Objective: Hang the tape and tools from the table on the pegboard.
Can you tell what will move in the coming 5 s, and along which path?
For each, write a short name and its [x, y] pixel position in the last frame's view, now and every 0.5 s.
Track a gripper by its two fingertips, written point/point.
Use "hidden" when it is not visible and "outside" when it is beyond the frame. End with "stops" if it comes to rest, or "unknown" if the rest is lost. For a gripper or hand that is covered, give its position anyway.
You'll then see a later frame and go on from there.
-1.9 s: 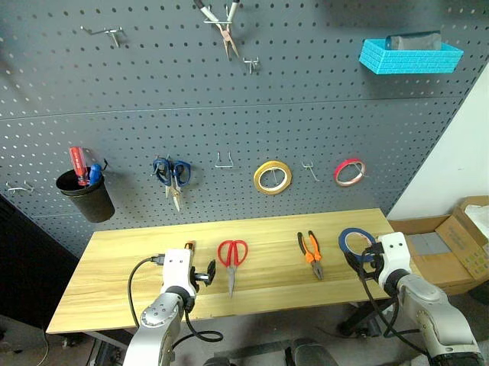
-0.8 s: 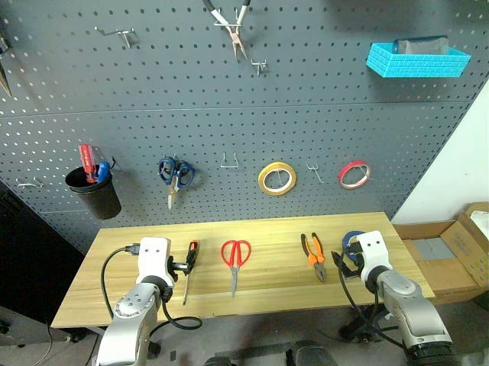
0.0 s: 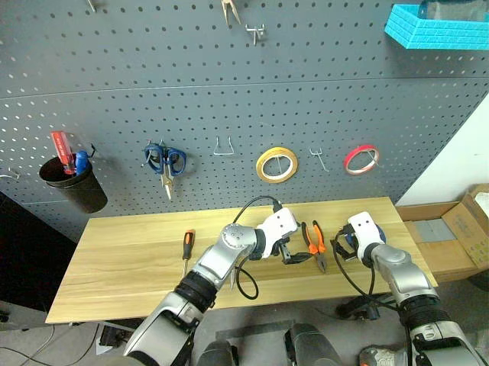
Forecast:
blue tape roll: [365, 237] [364, 233] [364, 232] [361, 226] [352, 200] [336, 182] [321, 178] [329, 187] [333, 188] [341, 181] [330, 177]
orange and black pliers: [316, 246] [318, 242] [319, 242] [320, 243] [318, 246] [315, 248] [315, 249] [319, 251] [321, 252] [325, 250] [324, 248]
black and orange screwdriver: [186, 259] [186, 254] [187, 253] [189, 254] [191, 258] [189, 264] [189, 265] [193, 262] [195, 262] [197, 257] [193, 255]
left gripper: [295, 223]/[313, 255] [300, 215]/[317, 245] [301, 214]/[319, 244] [300, 211]/[316, 240] [263, 216]/[283, 241] [258, 209]/[280, 233] [260, 207]/[282, 230] [238, 255]/[262, 278] [237, 250]/[261, 272] [242, 238]/[267, 260] [247, 238]/[269, 262]
right gripper: [331, 240]/[364, 229] [342, 236]/[370, 227] [351, 236]/[361, 232] [347, 234]/[356, 229] [331, 216]/[338, 209] [317, 201]/[324, 193] [305, 207]/[325, 187] [301, 213]/[333, 196] [307, 210]/[339, 196] stops

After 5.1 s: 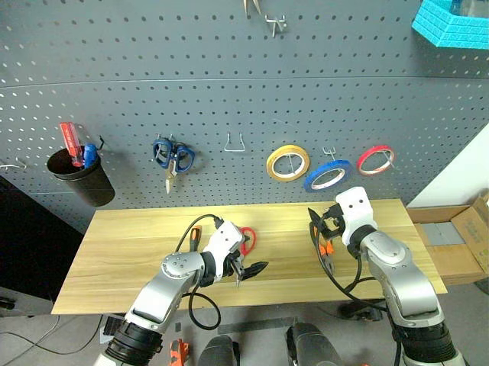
blue tape roll: [328, 176] [332, 178] [344, 177] [343, 176] [343, 174] [348, 174] [352, 176] [357, 177] [351, 177] [342, 175] [345, 176]
orange and black pliers: [324, 247] [323, 247] [326, 247] [327, 245] [328, 244] [310, 206] [281, 145] [254, 98] [238, 111] [248, 130] [247, 128]
left gripper: [248, 238]/[269, 262] [249, 242]/[268, 268] [248, 244]/[266, 272] [248, 246]/[267, 273] [248, 247]/[267, 274] [236, 230]/[260, 253] [215, 200]/[247, 217] [202, 170]/[238, 181] [205, 170]/[241, 182] [210, 169]/[244, 183] [210, 166]/[245, 180]
right gripper: [308, 208]/[342, 198] [313, 230]/[344, 223] [315, 238]/[343, 233] [317, 236]/[340, 233] [319, 234]/[336, 233] [300, 197]/[320, 192] [267, 136]/[295, 125] [237, 88]/[271, 73] [219, 107]/[249, 83] [231, 127]/[258, 105] [235, 133]/[265, 111]

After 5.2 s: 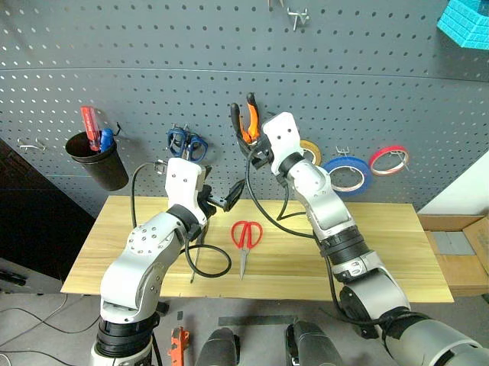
red-handled scissors: [245, 245] [246, 245] [245, 244] [241, 244] [239, 244] [226, 239] [189, 212] [176, 184] [178, 171] [186, 168] [190, 162]
left gripper: [210, 165]/[246, 179] [201, 197]/[237, 205] [201, 245]/[237, 248] [221, 259]/[244, 262] [231, 263]/[237, 264] [216, 259]/[221, 260] [176, 233]/[182, 235] [166, 212]/[172, 213] [162, 200]/[177, 201] [151, 199]/[187, 201] [156, 229]/[199, 231]
right gripper: [236, 136]/[267, 113] [250, 181]/[277, 153] [255, 244]/[267, 208] [258, 261]/[263, 224] [258, 262]/[263, 225] [256, 252]/[264, 217] [244, 221]/[264, 189] [242, 209]/[263, 179] [243, 203]/[264, 174] [244, 203]/[265, 174] [237, 219]/[255, 187]

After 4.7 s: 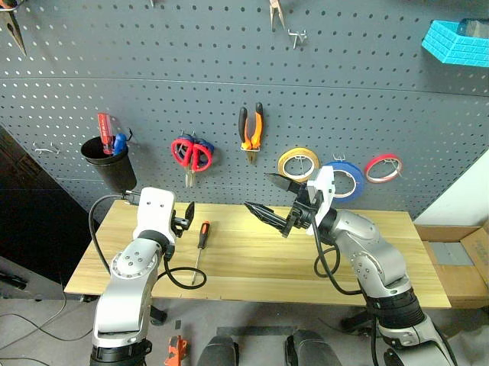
blue tape roll: [340, 181] [341, 181] [342, 175] [338, 173] [350, 176] [353, 180] [345, 176] [349, 176] [346, 176] [349, 176] [353, 177]
orange and black pliers: [251, 133] [249, 131] [242, 125] [238, 124] [250, 124] [260, 124] [248, 123] [249, 123] [248, 123] [249, 123] [252, 123]
red-handled scissors: [191, 162] [189, 162] [180, 158] [176, 157] [186, 154] [195, 153] [183, 154] [186, 153] [184, 153] [185, 153] [188, 153]
black and orange screwdriver: [201, 249] [200, 249] [194, 247] [185, 254] [115, 196] [52, 69] [51, 67] [50, 97] [84, 108] [86, 128] [79, 138]
left gripper: [148, 200]/[193, 202] [162, 249]/[202, 251] [180, 234]/[215, 237] [179, 240]/[197, 242] [109, 186]/[125, 190] [43, 53]/[64, 57] [37, 53]/[58, 53] [35, 85]/[56, 83] [73, 99]/[90, 96] [51, 99]/[93, 97] [49, 116]/[110, 115]
right gripper: [244, 203]/[265, 174] [231, 230]/[248, 196] [223, 224]/[241, 191] [223, 226]/[240, 192] [215, 218]/[235, 185] [184, 180]/[208, 150] [192, 185]/[215, 156] [193, 186]/[216, 157] [196, 187]/[220, 158] [200, 189]/[222, 160] [214, 196]/[235, 166]

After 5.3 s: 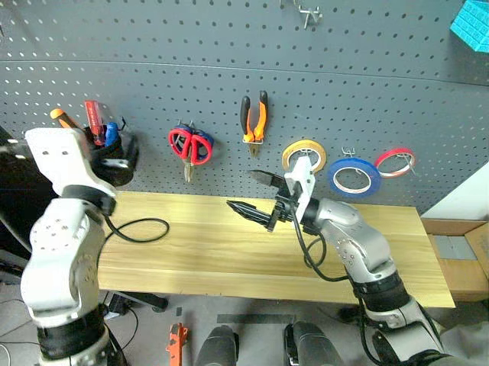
blue tape roll: [355, 178] [343, 184] [319, 186] [315, 187] [317, 187] stops
orange and black pliers: [254, 124] [250, 135] [228, 148] stops
red-handled scissors: [189, 153] [190, 162] [173, 178] stops
black and orange screwdriver: [81, 138] [91, 150] [72, 173] [68, 177] [70, 176] stops
left gripper: [70, 137]/[135, 136] [150, 205]/[198, 207] [165, 235]/[210, 235] [162, 248]/[207, 247] [156, 259]/[203, 257] [151, 270]/[198, 268] [152, 267]/[199, 265] stops
right gripper: [226, 201]/[248, 171] [286, 223]/[315, 208] [323, 242]/[357, 234] [324, 248]/[359, 240] [318, 250]/[352, 242] [312, 252]/[346, 243] [311, 250]/[346, 241] [312, 248]/[346, 239] [312, 249]/[346, 240] stops

